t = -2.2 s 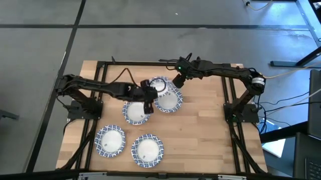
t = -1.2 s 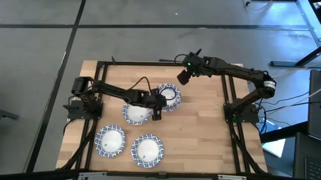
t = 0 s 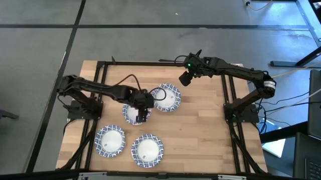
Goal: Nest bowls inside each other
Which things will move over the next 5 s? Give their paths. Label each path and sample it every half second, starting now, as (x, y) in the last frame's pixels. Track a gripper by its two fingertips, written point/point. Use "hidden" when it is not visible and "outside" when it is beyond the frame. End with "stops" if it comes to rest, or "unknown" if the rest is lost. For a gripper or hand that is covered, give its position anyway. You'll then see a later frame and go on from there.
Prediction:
blue-patterned paper bowl: (136, 111) (136, 111) (137, 111) (137, 109) (136, 105) (139, 99) (147, 89) (159, 92) (163, 96) stops
robot's left gripper: (149, 107)/(149, 112) (140, 118)/(141, 123) (140, 120)/(141, 125) (139, 120)/(141, 125) (138, 118)/(139, 119) (139, 110)/(139, 110) (147, 100)/(147, 100) (160, 102)/(160, 102) (160, 107)/(160, 107) (159, 105)/(159, 109) (152, 113)/(152, 118)

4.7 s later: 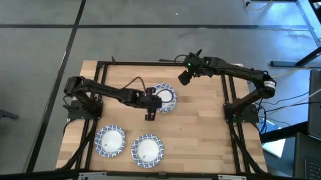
blue-patterned paper bowl: (147, 150) (147, 150) (147, 150) (147, 152) (147, 150) (150, 144) (156, 125) (163, 99) (164, 95) stops
robot's left gripper: (158, 103)/(158, 107) (150, 122)/(149, 127) (149, 129)/(149, 133) (150, 135)/(150, 139) (150, 137)/(150, 137) (152, 132)/(152, 132) (156, 112)/(156, 112) (156, 85)/(156, 85) (157, 88)/(157, 88) (156, 88)/(158, 90) (155, 84)/(158, 87)
robot's right gripper: (184, 74)/(189, 70) (184, 75)/(189, 71) (183, 77)/(187, 73) (182, 80)/(186, 76) (182, 80)/(186, 76) (189, 74)/(193, 69) (204, 84)/(207, 80) (201, 88)/(203, 84) stops

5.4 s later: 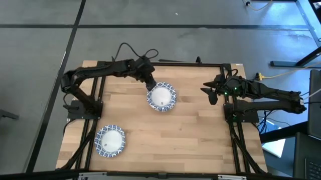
blue-patterned paper bowl: (110, 141) (110, 141) (110, 141) (110, 141) (110, 141) (113, 142) (124, 139) (142, 126) (159, 104) (165, 93) (164, 97)
robot's left gripper: (153, 80)/(156, 83) (145, 100)/(145, 104) (125, 115)/(124, 121) (124, 126)/(122, 131) (123, 129)/(121, 134) (123, 130)/(122, 133) (126, 129)/(126, 129) (144, 117)/(144, 117) (153, 90)/(153, 90) (156, 86)/(156, 86) (152, 92)/(152, 92)

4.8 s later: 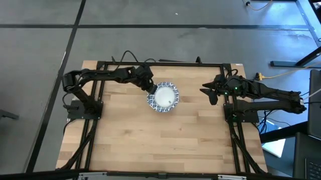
robot's left gripper: (155, 90)/(155, 90) (155, 92)/(155, 92) (154, 90)/(156, 91) (152, 85)/(155, 87) (153, 80)/(156, 83) (155, 76)/(157, 80) (145, 77)/(148, 82) (132, 84)/(134, 88) (129, 89)/(130, 94) (128, 93)/(129, 98) (127, 96)/(128, 100)
robot's right gripper: (200, 90)/(202, 85) (200, 90)/(202, 86) (200, 90)/(202, 86) (200, 90)/(203, 86) (201, 91)/(203, 86) (201, 91)/(203, 86) (205, 88)/(207, 83) (211, 87)/(213, 82) (208, 92)/(208, 87) (208, 94)/(209, 89) (208, 96)/(209, 90)

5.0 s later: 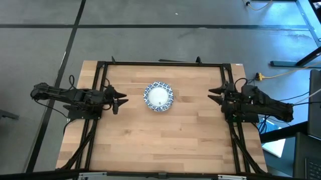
robot's left gripper: (127, 96)/(128, 100) (127, 97)/(129, 101) (129, 101)/(130, 104) (129, 101)/(130, 105) (129, 101)/(130, 105) (129, 101)/(130, 105) (129, 101)/(130, 105) (129, 101)/(130, 105) (129, 101)/(130, 105) (126, 93)/(129, 96) (124, 89)/(127, 92)
robot's right gripper: (208, 96)/(209, 90) (208, 97)/(208, 91) (203, 100)/(203, 95) (201, 102)/(201, 97) (201, 103)/(201, 98) (201, 102)/(201, 98) (201, 102)/(201, 98) (201, 102)/(201, 98) (201, 102)/(201, 98) (202, 92)/(204, 88) (203, 90)/(206, 86)

